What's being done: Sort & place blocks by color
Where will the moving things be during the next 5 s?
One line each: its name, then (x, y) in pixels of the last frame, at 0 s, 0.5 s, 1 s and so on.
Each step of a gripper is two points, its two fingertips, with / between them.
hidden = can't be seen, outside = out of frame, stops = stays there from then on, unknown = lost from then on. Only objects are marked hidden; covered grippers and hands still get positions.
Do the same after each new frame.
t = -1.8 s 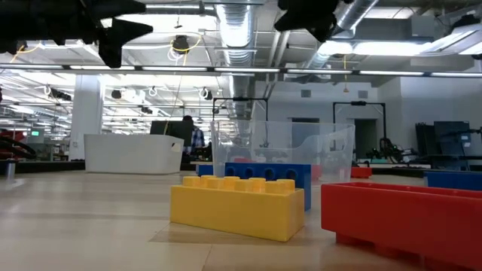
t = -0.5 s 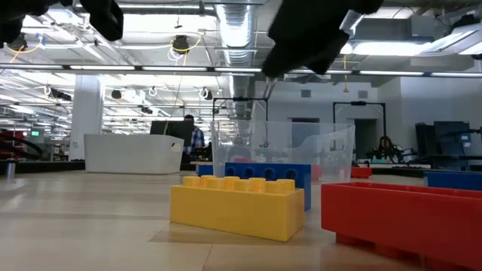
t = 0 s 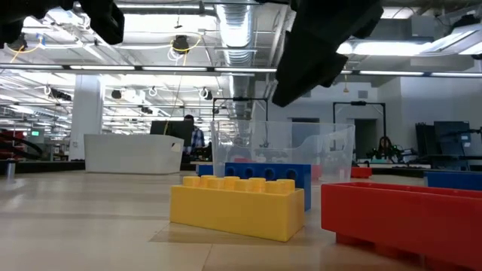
robot's right gripper: (278, 85)/(277, 106) (273, 98)/(275, 114) (252, 97)/(258, 111) (240, 96)/(246, 109) (249, 98)/(259, 119) (268, 166)/(277, 170) (281, 176)/(288, 177) (280, 176)/(288, 177) (274, 174)/(283, 175) (274, 228)/(283, 216) (276, 217)/(283, 207)

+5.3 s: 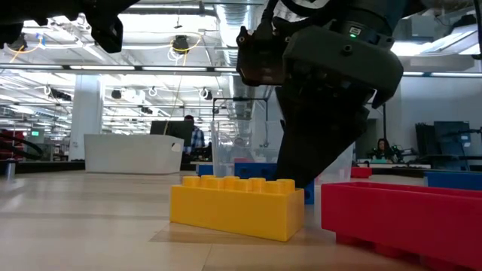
blue block: (274, 184) (274, 184) (274, 184) (272, 178) (273, 175) (271, 174) (266, 140) (261, 107) hidden hidden hidden
robot's right gripper: (276, 217)/(282, 207) (278, 214)/(281, 208) (278, 210)/(279, 205) (273, 194)/(275, 192) (271, 192)/(273, 189) (270, 190)/(272, 188) (270, 183)/(272, 181) (257, 120)/(260, 124) (256, 111)/(259, 115) (305, 59)/(305, 65) outside

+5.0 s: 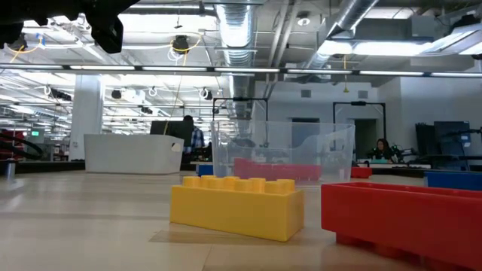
robot's left gripper: outside outside outside outside outside outside outside (190, 19)/(185, 1) (192, 22)/(187, 4) (190, 21)/(185, 5) (197, 42)/(193, 27)
robot's right gripper: outside outside outside outside outside (348, 22)/(336, 45) (299, 63)/(296, 71) (282, 84)/(279, 90) (288, 98)/(289, 105) (320, 114)/(329, 118) (340, 146)/(351, 147)

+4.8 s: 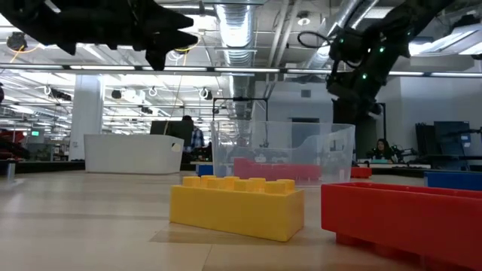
red block: (355, 172) (355, 172) (347, 156) (323, 137) (297, 153) (271, 169) stops
blue block: (215, 171) (215, 171) (215, 171) (215, 171) (215, 171) (215, 171) (215, 171) (214, 171) (208, 172) (202, 172) (199, 172)
robot's left gripper: (196, 37)/(192, 22) (197, 41)/(192, 24) (197, 40)/(191, 24) (197, 42)/(193, 26) (197, 48)/(193, 32) (194, 86)/(195, 74) (210, 131)/(214, 127) (207, 157)/(211, 161) (206, 161)/(205, 166) (208, 129)/(209, 133) (213, 156)/(213, 159)
robot's right gripper: (332, 132)/(342, 134) (350, 169)/(361, 167) (352, 174)/(360, 172) (311, 108)/(312, 112) (292, 113)/(292, 119) (284, 126)/(281, 135) (284, 105)/(281, 116) (276, 103)/(274, 111) stops

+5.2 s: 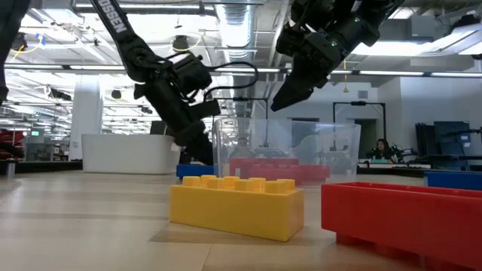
yellow block: hidden (220, 153) (189, 123) (147, 122) hidden hidden hidden hidden hidden hidden hidden
long yellow block: (237, 208) (237, 208) (237, 208) (237, 208) (237, 208) (237, 208) (237, 208) (237, 208) (238, 207) (222, 135) (197, 40)
robot's left gripper: (213, 165)/(214, 168) (209, 169)/(209, 170) (187, 109)/(188, 109) (138, 124)/(140, 124) (147, 107)/(154, 103) (171, 49)/(168, 35) (207, 18)/outside (270, 140)/(244, 131) (226, 208)/(191, 227) (204, 171)/(188, 171) (202, 33)/(196, 25)
robot's right gripper: (274, 102)/(273, 110) (274, 101)/(272, 109) (273, 100)/(271, 108) (268, 94)/(266, 102) (269, 86)/(266, 98) (282, 55)/(272, 74) (282, 24)/(271, 50) (295, 3)/(280, 38) outside/(284, 30) (311, 6)/(294, 34) outside

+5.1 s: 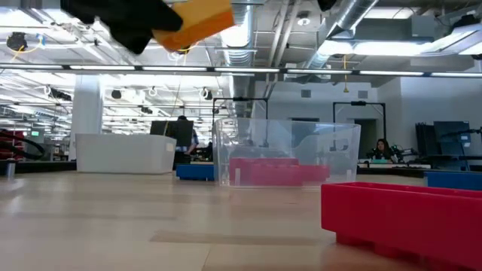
long yellow block: (191, 21) (168, 34) (179, 44) (185, 52) (189, 59) (190, 63) (192, 65) (193, 69) (194, 81) (173, 83) (152, 82)
robot's left gripper: (189, 37)/(183, 27) (166, 50)/(161, 39) (177, 59)/(174, 50) (182, 67)/(180, 59) (186, 75)/(183, 66) (186, 77)/(185, 68) (186, 76)/(183, 67) (189, 79)/(187, 70) (189, 89)/(190, 83) (171, 81)/(173, 75) (142, 96)/(147, 92)
robot's right gripper: outside outside/(269, 8) (249, 21)/(251, 35) (245, 32)/(250, 44) (244, 27)/(248, 41) (244, 29)/(249, 42) (244, 29)/(249, 42) (244, 29)/(249, 43) (245, 25)/(249, 40) (268, 11)/(269, 26) outside

